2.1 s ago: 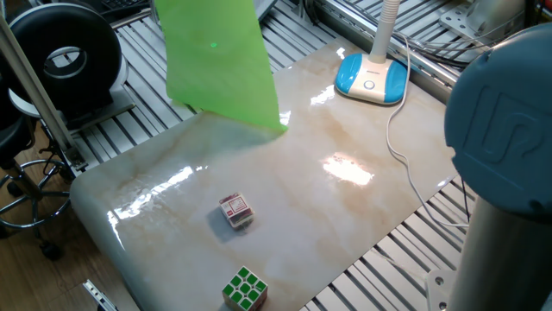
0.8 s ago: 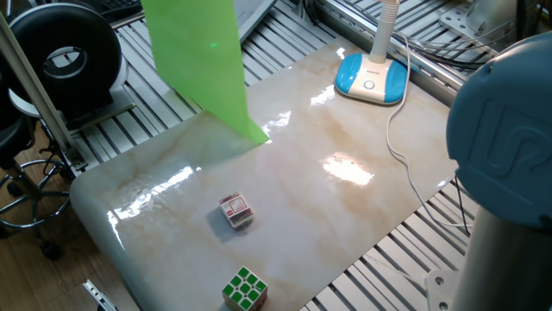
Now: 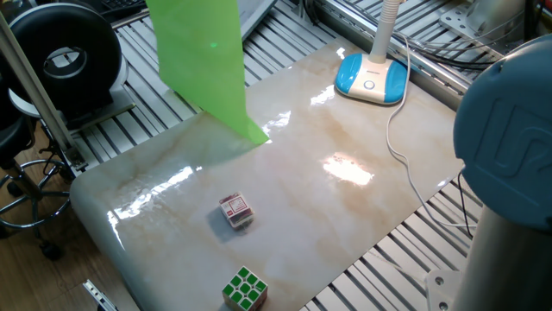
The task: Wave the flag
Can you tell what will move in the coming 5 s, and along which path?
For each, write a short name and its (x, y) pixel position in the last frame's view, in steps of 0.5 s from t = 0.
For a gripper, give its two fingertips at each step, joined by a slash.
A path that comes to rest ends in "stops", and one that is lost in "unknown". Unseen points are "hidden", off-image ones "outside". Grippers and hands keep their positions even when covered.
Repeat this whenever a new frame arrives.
green flag on a stick: (201, 52) (201, 51) (202, 50) (203, 48) (205, 46) (207, 44) (208, 41) (210, 39) stops

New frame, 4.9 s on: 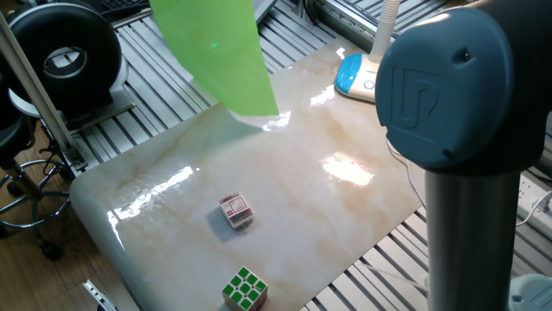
green flag on a stick: (212, 37) (213, 38) (213, 39) (210, 43) (209, 47) (213, 47) (222, 48) (221, 48) (220, 49) (219, 51) (216, 55)

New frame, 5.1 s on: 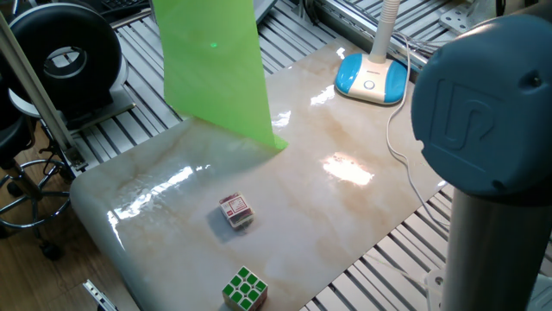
green flag on a stick: (215, 56) (213, 63) (212, 71) (213, 78) (214, 82) (213, 83) (214, 83) (213, 84) (212, 84) (211, 87) (209, 92)
gripper: outside outside (281, 6)/(283, 4) (277, 28)/(280, 26) (276, 36)/(279, 34) (276, 38)/(279, 37) (277, 39)/(280, 38) (276, 41)/(279, 39) (274, 43)/(277, 41) stops

